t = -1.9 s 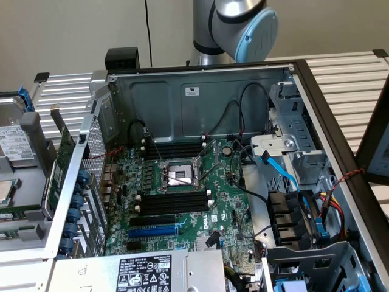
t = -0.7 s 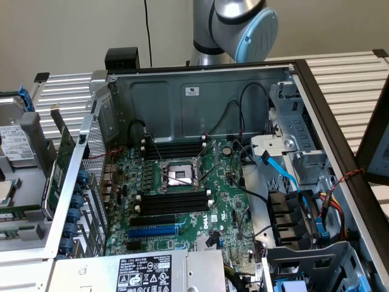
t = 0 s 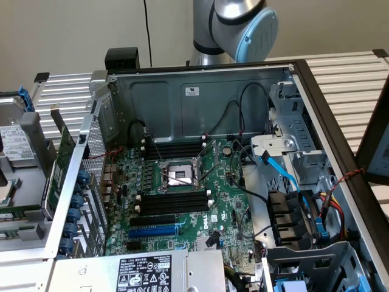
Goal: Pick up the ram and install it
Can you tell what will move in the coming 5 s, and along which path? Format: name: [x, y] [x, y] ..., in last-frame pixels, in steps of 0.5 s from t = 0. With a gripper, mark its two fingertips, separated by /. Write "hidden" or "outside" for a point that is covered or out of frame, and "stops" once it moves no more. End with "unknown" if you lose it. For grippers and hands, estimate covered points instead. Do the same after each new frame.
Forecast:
black robot gripper: [0, 206]/[3, 184] [0, 212]/[2, 189] [0, 219]/[2, 194] [0, 224]/[3, 201] [0, 228]/[4, 206] [2, 232]/[7, 212] [5, 235]/[9, 217] [6, 235]/[10, 221] [7, 234]/[9, 225] [6, 234]/[9, 227] [6, 233]/[8, 229]

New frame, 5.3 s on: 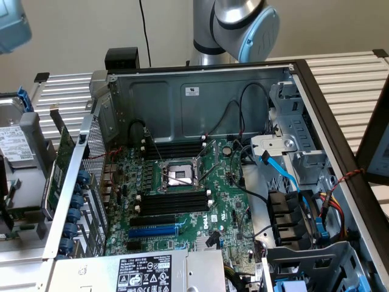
green RAM stick: [2, 235] [2, 229] [1, 223] [1, 216] [0, 207] [0, 198] [0, 191] [0, 182] [0, 171] [1, 158] [1, 143]
black robot gripper: [6, 233]/[8, 230] [4, 227]/[6, 224] [1, 221]/[3, 218] [0, 214]/[1, 211] outside outside outside outside [0, 166]/[1, 163] [1, 152]/[2, 150] [4, 138]/[6, 136]

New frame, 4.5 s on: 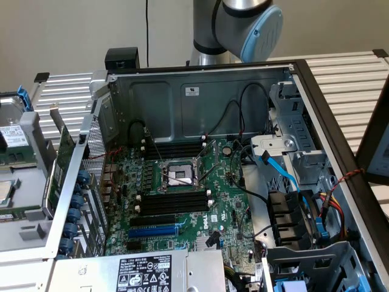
green RAM stick: [1, 158] [1, 143] [6, 131] [17, 122] [27, 113] [43, 108] [59, 105] [74, 103] [88, 102] [102, 102] [116, 101]
black robot gripper: [1, 152]/[2, 150] [4, 138]/[6, 136] [11, 126]/[13, 123] [23, 117]/[25, 114] [35, 108]/[37, 105] [52, 103]/[54, 100] [68, 100]/[70, 97] [84, 98]/[86, 95] [98, 98]/[100, 95] [112, 98]/[113, 95] [125, 97]/[127, 94]

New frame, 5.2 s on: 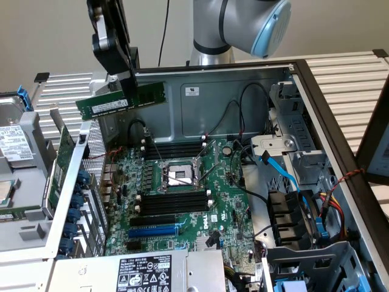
green RAM stick: [122, 101] [128, 101] [133, 104] [137, 107] [138, 109] [138, 110] [139, 112] [140, 113] [143, 111] [146, 109] [148, 109]
black robot gripper: [131, 97]/[132, 94] [137, 98]/[138, 95] [142, 100]/[143, 97] [146, 104]/[147, 101] [147, 106]/[148, 103] [147, 108]/[149, 105] [148, 109]/[149, 106] [149, 110]/[151, 107] [152, 109]/[153, 106] [155, 108]/[156, 105] [158, 108]/[159, 105]

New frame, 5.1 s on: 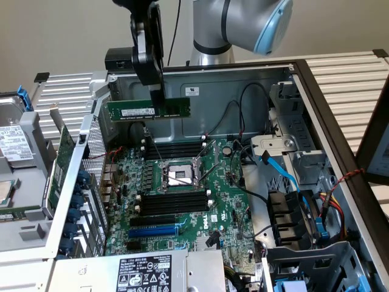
green RAM stick: [149, 109] [149, 108] [149, 107] [150, 104] [153, 100] [160, 98] [163, 99] [165, 101] [165, 103] [165, 104] [165, 109]
black robot gripper: [159, 108]/[159, 105] [159, 106]/[159, 103] [159, 105]/[160, 102] [160, 102]/[160, 99] [162, 98]/[163, 95] [169, 97]/[170, 94] [173, 98]/[173, 95] [174, 99]/[175, 96] [175, 101]/[175, 98] [175, 102]/[176, 99] [175, 108]/[176, 105]

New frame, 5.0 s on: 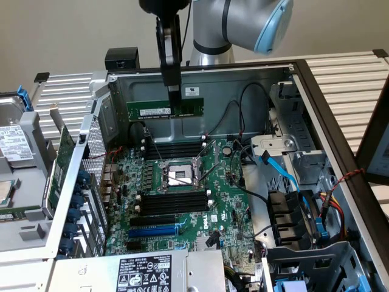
green RAM stick: [165, 109] [166, 115] [167, 120] [168, 125] [169, 130] [170, 134] [171, 139] [172, 143] [172, 147] [172, 151] [173, 154]
black robot gripper: [175, 108]/[176, 105] [176, 113]/[176, 110] [176, 119]/[177, 116] [177, 123]/[178, 120] [178, 128]/[179, 125] [179, 133]/[179, 130] [180, 137]/[180, 134] [180, 142]/[181, 139] [181, 145]/[181, 142] [181, 149]/[182, 146] [182, 153]/[182, 150]

